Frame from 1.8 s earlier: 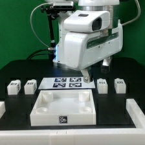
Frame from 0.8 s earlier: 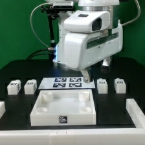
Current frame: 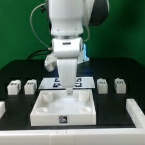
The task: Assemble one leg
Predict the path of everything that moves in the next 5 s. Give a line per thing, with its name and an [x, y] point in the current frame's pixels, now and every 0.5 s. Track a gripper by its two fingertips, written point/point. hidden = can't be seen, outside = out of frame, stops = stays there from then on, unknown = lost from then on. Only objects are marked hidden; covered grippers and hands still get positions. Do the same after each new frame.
white square tabletop: [64, 108] [64, 108] [64, 109] [65, 110] [85, 112] [100, 116] [102, 117] stops
gripper: [70, 93]/[71, 84] [68, 103]/[67, 93] [67, 100]/[67, 96] [67, 98]/[67, 97] [78, 99]/[78, 98] [99, 105]/[99, 104] [99, 105]/[98, 104] [100, 110]/[97, 100] [100, 111]/[97, 100] [99, 94]/[103, 85] [109, 88]/[125, 82]

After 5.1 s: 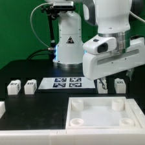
white table leg with tags: [120, 86] [120, 86] [120, 86] [120, 86] [120, 86] [123, 86] [124, 86] [122, 77] [123, 67] [125, 55] [135, 59]
gripper: [109, 88]/[126, 82] [114, 87]/[134, 84] [115, 82]/[135, 80] [115, 83]/[135, 81] [116, 86]/[135, 85] [118, 86]/[131, 85] [121, 86]/[129, 85] [117, 75]/[126, 74] [117, 68]/[127, 67] [120, 52]/[131, 50] [126, 53]/[138, 51]

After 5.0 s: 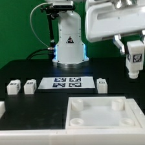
white table leg with tags: [135, 59] [135, 57] [135, 66] [134, 75] [133, 83] [130, 95] [129, 104] [128, 107] [127, 107] stops
gripper: [126, 53]/[138, 51] [126, 53]/[138, 51] [126, 53]/[138, 51] [125, 72]/[138, 70] [126, 75]/[139, 73] [120, 92]/[133, 90] [122, 97]/[135, 95] [121, 101]/[133, 99] [114, 102]/[140, 98] [114, 101]/[141, 97] [112, 100]/[140, 94]

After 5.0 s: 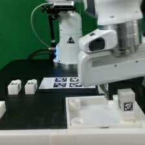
white square tabletop: [100, 116] [100, 116] [103, 114] [103, 117] stops
white table leg with tags: [127, 107] [127, 107] [128, 106] [130, 109] stops
gripper: [112, 100]/[140, 94] [119, 106]/[143, 100] [121, 105]/[135, 105] [123, 104]/[131, 109] [128, 103]/[135, 109] [123, 103]/outside [115, 107]/outside [125, 106]/[137, 108] [129, 106]/[134, 111] [121, 103]/[142, 108] [116, 107]/outside

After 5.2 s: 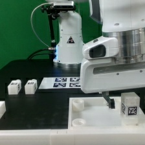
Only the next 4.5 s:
gripper: [115, 108]/outside [123, 106]/[137, 107] [127, 104]/[134, 109] [128, 104]/[133, 110] [124, 103]/outside [116, 107]/outside [117, 109]/[142, 106] [122, 107]/[136, 108] [126, 105]/[132, 110] [128, 104]/[128, 110]

